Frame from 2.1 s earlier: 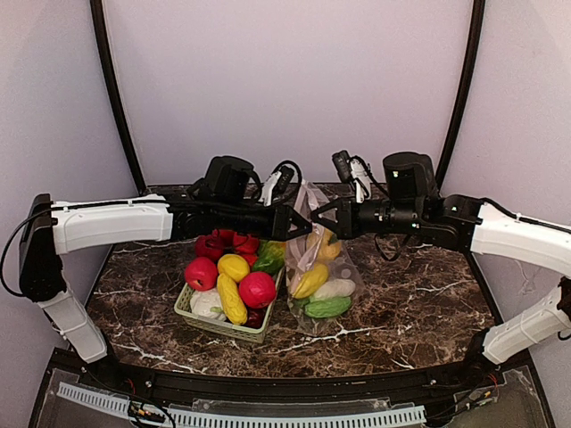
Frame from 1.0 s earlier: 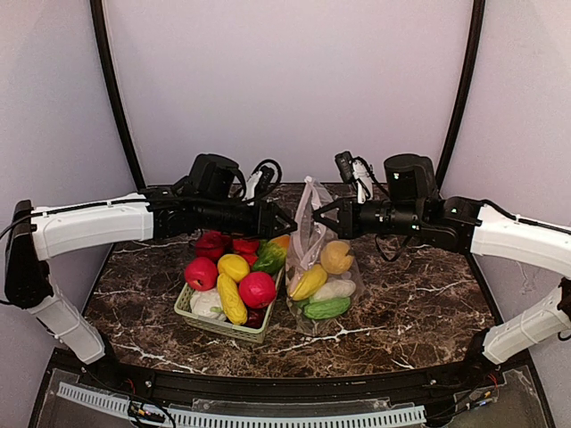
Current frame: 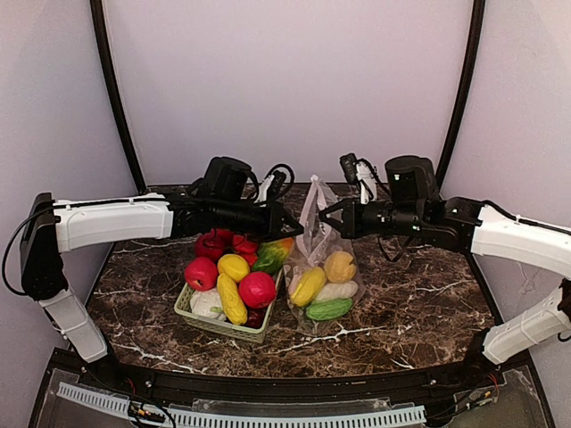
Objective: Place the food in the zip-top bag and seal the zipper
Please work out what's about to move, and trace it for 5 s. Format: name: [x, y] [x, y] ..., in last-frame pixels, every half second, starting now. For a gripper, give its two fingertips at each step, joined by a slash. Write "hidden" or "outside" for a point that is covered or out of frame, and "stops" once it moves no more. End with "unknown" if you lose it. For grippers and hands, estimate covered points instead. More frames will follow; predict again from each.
clear zip-top bag: [323, 267] [340, 227] [334, 234] stops
green and orange mango: [273, 254] [274, 253] [274, 253] [274, 253] [274, 253] [274, 253] [274, 253] [274, 253] [274, 253] [275, 251] [281, 212]
yellow-orange peach: [340, 267] [338, 231] [331, 233] stops
yellow oblong vegetable: [308, 286] [335, 262] [324, 267] stops
green cucumber: [329, 309] [351, 269] [344, 271] stops
robot's left gripper: [301, 231]/[302, 231] [310, 219]/[311, 219] [308, 232]/[309, 232] [275, 215]/[295, 211] [221, 234]/[246, 234] [254, 244]/[275, 249] [266, 245]/[289, 252] [262, 249]/[288, 261] [262, 253]/[282, 263] [264, 250]/[281, 259] [264, 212]/[282, 218]
robot's right gripper: [322, 214]/[322, 214] [370, 190]/[371, 190] [361, 212]/[361, 212] [356, 212]/[357, 212] [353, 213]/[353, 213] stops

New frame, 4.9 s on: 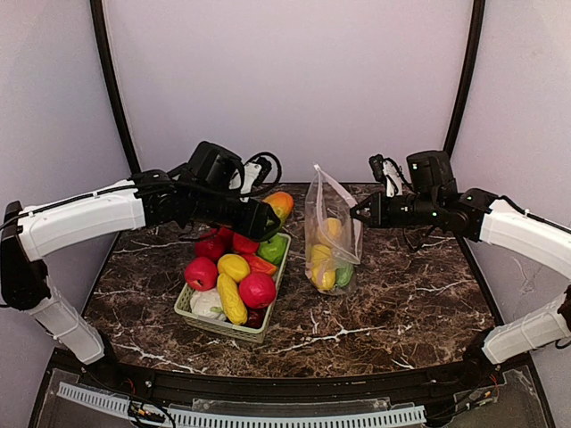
clear zip-top bag: [332, 234] [329, 234] [326, 240] [322, 245] [322, 244] stops
green and orange mango: [272, 214] [307, 208] [312, 231] [311, 229] [312, 232] [322, 240] [327, 245] stops
round red fruit: [257, 290] [257, 290] [257, 290] [257, 290] [257, 290] [257, 290] [257, 290] [257, 290] [257, 290] [258, 290] [262, 275]
robot's left gripper: [260, 217]/[278, 224] [296, 210]/[313, 212] [301, 233]/[318, 233] [301, 233]/[317, 231] [299, 229]/[321, 224] [293, 221]/[317, 217] [262, 209]/[285, 209] [245, 272]/[265, 286] [241, 273]/[263, 294] [244, 279]/[264, 300] [246, 282]/[262, 300]
robot's right gripper: [351, 212]/[352, 212] [343, 215]/[344, 215] [338, 218]/[339, 218] [321, 230]/[322, 230] [323, 226]/[323, 226] [324, 225]/[325, 225] stops

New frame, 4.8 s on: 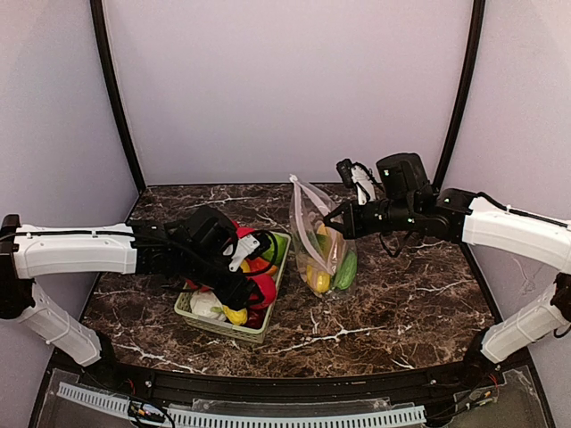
clear zip-top bag: [322, 241] [323, 240] [324, 240] [323, 244] [321, 249] [322, 247] [324, 245] [324, 244] [325, 244] [326, 243] [333, 236]
green and orange mango: [328, 245] [331, 247] [334, 249] [335, 254] [336, 262] [339, 264] [341, 265] [342, 266] [343, 267] [343, 267] [348, 261]
round red fruit: [258, 291] [266, 257] [282, 221] [300, 215] [306, 218] [308, 223] [311, 228] [312, 229] [312, 229] [314, 228] [321, 223]
green cucumber: [345, 269] [346, 270] [346, 271] [345, 277] [342, 284] [342, 286] [342, 287] [342, 287] [342, 287] [342, 287] [346, 283]
robot's left gripper: [246, 282]/[262, 300] [246, 280]/[262, 298] [267, 215]/[285, 228] [291, 214]/[311, 222] [295, 215]/[318, 222] [280, 208]/[309, 215] [279, 222]/[292, 219] [293, 227]/[303, 224] [297, 228]/[304, 226] [301, 231]/[306, 229] [315, 209]/[315, 209]
robot's right gripper: [325, 221]/[325, 221] [325, 220]/[325, 220] [324, 219]/[324, 219] [324, 216]/[324, 216] [323, 216]/[324, 216] [328, 212]/[329, 212] [328, 211]/[329, 211] [328, 211]/[329, 211] [329, 211]/[329, 211] [329, 211]/[330, 211] [348, 202]/[348, 202]

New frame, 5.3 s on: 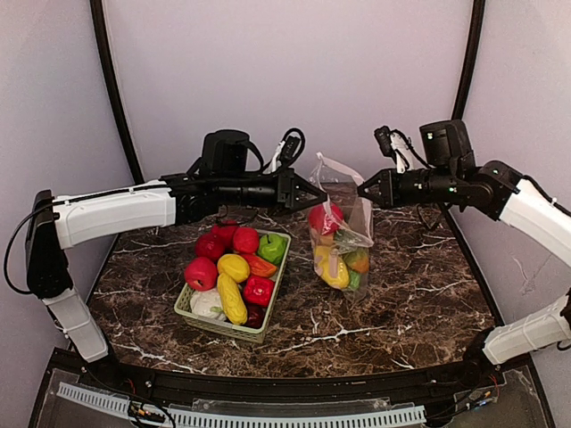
clear zip-top bag: [341, 228] [329, 261] [324, 272] [322, 270] stops
green and orange mango: [352, 254] [338, 288] [333, 302] stops
round red fruit: [326, 218] [311, 250] [304, 272] [303, 280] [305, 284] [309, 285] stops
yellow-orange peach: [324, 236] [307, 270] [300, 283] [301, 283] [300, 281] [299, 279] stops
yellow oblong vegetable: [331, 267] [319, 305] [315, 321] stops
green cucumber: [352, 278] [340, 310] [335, 324] [335, 324] [335, 324] [335, 322] [334, 319] [334, 319] [334, 319] [334, 319] hidden
robot's left gripper: [326, 199]/[326, 199] [344, 210]/[344, 210] [283, 219]/[296, 219] [269, 212]/[277, 212] [283, 214]/[287, 214] [287, 202]/[287, 202] stops
robot's right gripper: [359, 190]/[359, 190] [349, 214]/[350, 214] [341, 232]/[341, 232] [340, 231]/[340, 231] [339, 232]/[339, 232] [340, 230]/[342, 230] [329, 185]/[341, 178] [287, 193]/[297, 185] [287, 189]/[290, 187] [292, 192]/[294, 190] [305, 197]/[307, 196]

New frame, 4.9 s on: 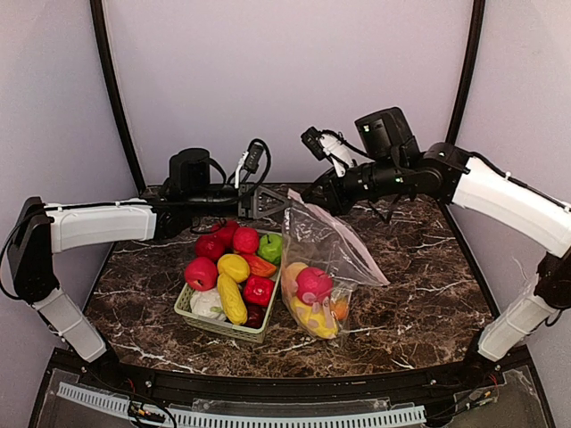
clear zip-top bag: [324, 267] [325, 267] [325, 267] [325, 268] [324, 268] [323, 266] [319, 264] [317, 262] [315, 259] stops
robot's left gripper: [288, 203]/[289, 202] [291, 200]/[293, 199] [297, 198]/[297, 198] [297, 198]/[297, 198] [295, 198]/[296, 197] [289, 196]/[289, 196] [282, 194]/[282, 194] [275, 193]/[276, 193] [269, 192]/[269, 192] [263, 194]/[263, 194] [262, 194]/[262, 194]
robot's right gripper: [304, 197]/[305, 195] [304, 198]/[306, 196] [303, 199]/[305, 198] [306, 201]/[308, 200] [313, 205]/[315, 204] [317, 208]/[318, 207] [320, 211]/[322, 210] [325, 214]/[326, 213] [333, 218]/[335, 217] [341, 226]/[343, 225] [352, 234]/[353, 233]

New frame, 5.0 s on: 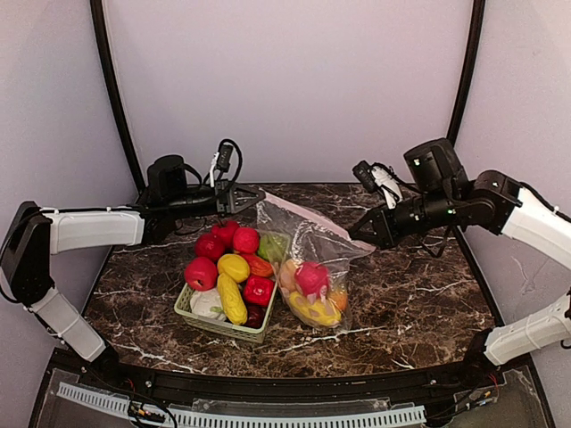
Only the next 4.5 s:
clear zip-top bag: [311, 258] [310, 257] [310, 257] [314, 259] [317, 260] [316, 261] [310, 265] [298, 277] [322, 256] [363, 233]
green and orange mango: [330, 292] [330, 292] [330, 292] [332, 293] [334, 295] [333, 295] [332, 297] [328, 303] [342, 288] [376, 269]
round red fruit: [311, 278] [310, 277] [311, 278] [314, 280] [317, 282] [316, 282] [313, 285] [305, 291] [328, 267] [368, 244]
yellow-orange peach: [294, 274] [294, 274] [294, 273] [295, 274] [296, 275] [296, 275] [295, 276] [293, 276] [316, 256] [355, 246]
yellow oblong vegetable: [315, 309] [313, 309] [313, 309] [315, 310] [316, 312] [315, 313] [312, 314] [304, 319] [317, 290] [352, 264]
green cucumber: hidden hidden hidden hidden hidden hidden hidden hidden [335, 307] [366, 286]
robot's left gripper: [262, 194]/[262, 194] [261, 194]/[261, 194] [260, 194]/[260, 194] [251, 191]/[257, 185] [245, 189]/[252, 186] [266, 195]/[272, 198] [267, 195]/[279, 204] [241, 180]/[258, 193] [237, 204]/[258, 203] [258, 194]/[274, 197]
robot's right gripper: [351, 233]/[353, 232] [360, 237]/[362, 237] [365, 239]/[367, 238] [358, 245]/[376, 235] [355, 238]/[377, 226] [352, 253]/[361, 247] [347, 250]/[348, 248] [306, 274]/[308, 272] [335, 232]/[337, 231] [372, 180]/[374, 181]

